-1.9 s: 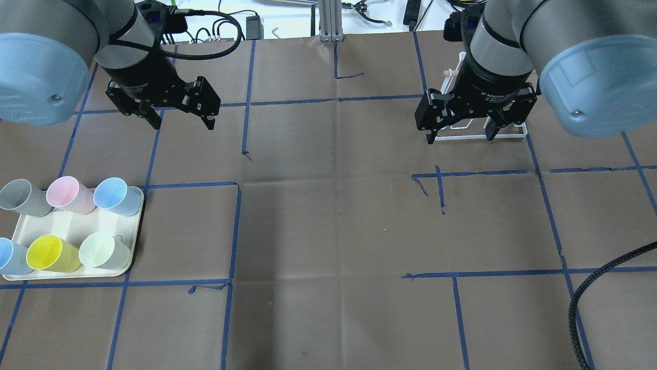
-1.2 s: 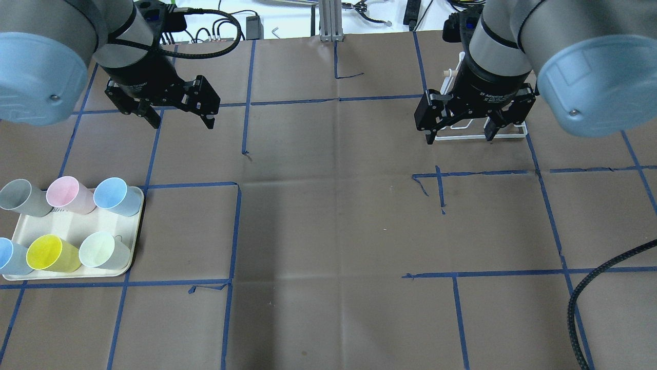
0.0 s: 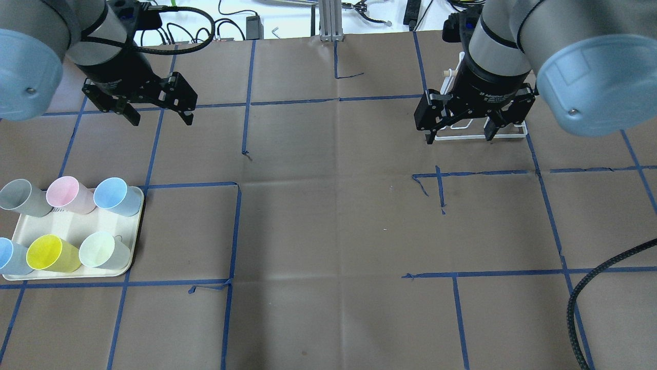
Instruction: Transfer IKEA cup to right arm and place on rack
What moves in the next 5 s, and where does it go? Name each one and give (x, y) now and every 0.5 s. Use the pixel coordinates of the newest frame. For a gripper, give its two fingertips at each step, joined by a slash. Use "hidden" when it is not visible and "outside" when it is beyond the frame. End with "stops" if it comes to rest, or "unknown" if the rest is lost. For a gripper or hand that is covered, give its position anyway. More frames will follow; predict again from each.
light blue cup: (118, 197) (118, 197) (118, 197) (118, 197) (118, 197) (118, 198) (117, 199) (116, 200) (105, 190) (91, 166) (77, 137)
robot's left gripper: (138, 122)/(186, 121) (65, 141)/(110, 140) (63, 155)/(106, 155) (92, 180)/(132, 180) (108, 189)/(144, 190) (112, 195)/(148, 196) (112, 198)/(143, 198) (124, 198)/(131, 198) (119, 188)/(120, 188) (89, 163)/(90, 163) (74, 127)/(75, 127)
robot's right gripper: (430, 141)/(483, 138) (430, 140)/(483, 138) (430, 140)/(483, 138) (430, 140)/(483, 138) (430, 140)/(484, 138) (420, 130)/(471, 129) (399, 114)/(445, 129) (378, 92)/(415, 121) (364, 82)/(390, 119) (357, 85)/(375, 126) (359, 83)/(373, 124)

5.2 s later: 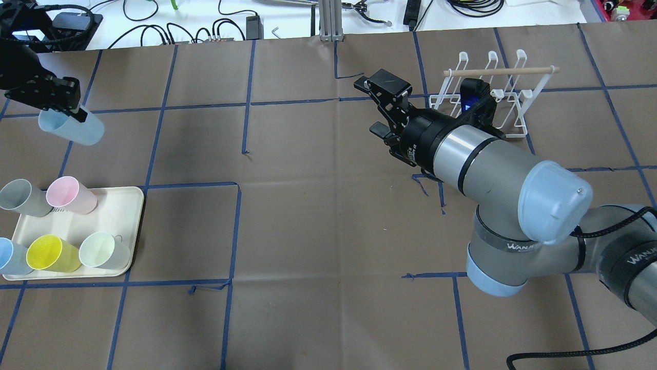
light blue cup: (72, 125) (143, 62) (209, 35) (273, 63) (299, 104) (304, 115) stops
robot's left gripper: (91, 107)/(93, 107) (153, 52)/(154, 52) (226, 33)/(227, 33) (282, 76)/(283, 76) (303, 122)/(304, 123) (307, 134)/(307, 135) stops
robot's right gripper: (360, 83)/(373, 124) (362, 83)/(374, 125) (377, 88)/(379, 135) (379, 91)/(378, 138) (366, 87)/(365, 135) (349, 89)/(349, 137) (343, 93)/(344, 141) (333, 95)/(333, 144) (325, 91)/(325, 140) (315, 86)/(316, 135) (310, 88)/(312, 136)

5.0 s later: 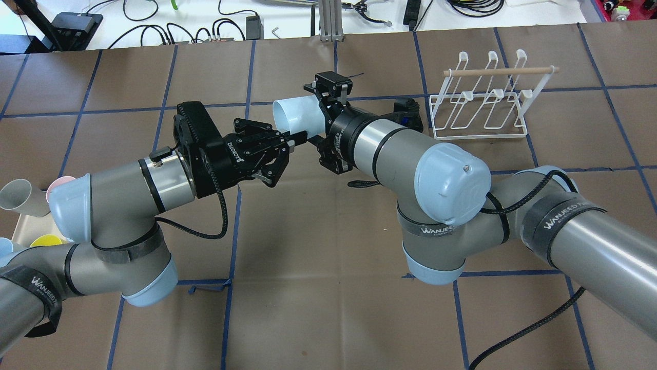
light blue cup: (304, 115) (303, 115) (304, 115) (304, 114) (311, 110) (352, 82) (401, 62) (449, 44) (471, 30) (475, 25) (473, 25)
robot's left gripper: (306, 134)/(307, 135) (306, 134)/(307, 135) (304, 130)/(308, 135) (291, 115)/(312, 142) (248, 98)/(276, 128) (193, 83)/(228, 102) (145, 102)/(184, 108) (131, 135)/(175, 136) (124, 135)/(174, 133) (122, 135)/(174, 134) (95, 143)/(149, 144)
robot's right gripper: (310, 88)/(312, 135) (307, 94)/(309, 133) (307, 96)/(309, 132) (307, 95)/(309, 130) (313, 85)/(315, 121) (354, 57)/(360, 90) (399, 40)/(418, 63) (447, 24)/(475, 36) (471, 16)/(502, 22) (468, 8)/(498, 12) (463, 17)/(492, 22)

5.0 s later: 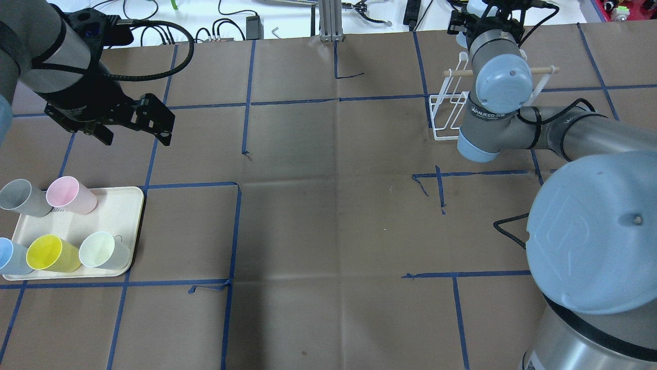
light blue cup: (473, 25) (468, 47) (462, 61) (458, 71) (459, 70) (459, 70) hidden hidden (459, 70) stops
off-white cup: (104, 251) (104, 251) (104, 251) (104, 251) (104, 251) (104, 251) (104, 251) (101, 249) (84, 236) (50, 190) (75, 124)
robot's left gripper: (90, 144)/(144, 146) (40, 186)/(92, 188) (33, 236)/(80, 234) (55, 242)/(98, 241) (80, 250)/(120, 249) (93, 252)/(131, 251) (97, 253)/(130, 252) (108, 252)/(118, 252) (97, 233)/(98, 233) (58, 185)/(59, 185) (73, 118)/(74, 118)
robot's right gripper: (463, 19)/(491, 24) (459, 38)/(487, 42) (454, 38)/(491, 44) (453, 32)/(491, 38) (457, 6)/(500, 12) (440, 2)/(482, 18) (418, 11)/(446, 46) (400, 12)/(411, 60) (396, 9)/(395, 61) (397, 15)/(392, 67) (397, 19)/(393, 70)

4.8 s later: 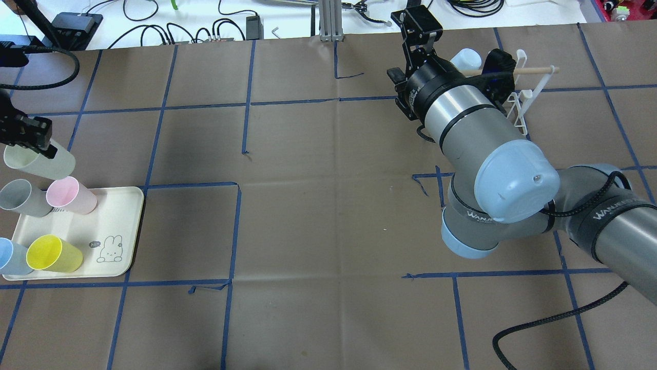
off-white cup: (40, 159) (109, 89) (194, 32) (255, 35) (291, 67) (300, 88) (303, 100) stops
robot's left gripper: (52, 153)/(53, 154) (112, 82)/(113, 82) (196, 31)/(196, 31) (258, 35)/(259, 35) (291, 84)/(291, 85) (301, 116)/(302, 117) stops
robot's right gripper: (397, 17)/(393, 68) (397, 19)/(393, 70) (398, 19)/(393, 70) (382, 27)/(378, 78) (372, 35)/(365, 87) (368, 45)/(361, 96) (361, 60)/(359, 111) (350, 69)/(352, 120) (333, 70)/(336, 121) (325, 67)/(329, 118) (312, 71)/(318, 120)

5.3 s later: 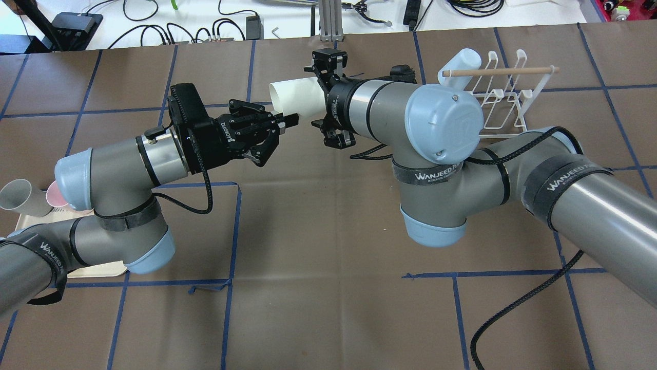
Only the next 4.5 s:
off-white cup: (299, 98) (299, 98) (299, 98) (298, 97) (297, 96) (305, 93) (333, 78) (361, 64) (405, 48) (462, 30)
robot's left gripper: (298, 116)/(298, 117) (298, 116)/(298, 117) (298, 116)/(298, 117) (298, 116)/(298, 117) (296, 110)/(299, 114) (283, 96)/(300, 124) (243, 82)/(267, 114) (199, 71)/(228, 92) (185, 59)/(220, 69) (189, 88)/(231, 92)
robot's right gripper: (310, 72)/(316, 121) (303, 71)/(309, 119) (300, 72)/(307, 117) (299, 76)/(304, 112) (298, 76)/(304, 111) (298, 76)/(304, 111) (308, 66)/(314, 100) (350, 43)/(360, 75) (403, 23)/(423, 46) (451, 12)/(476, 22)

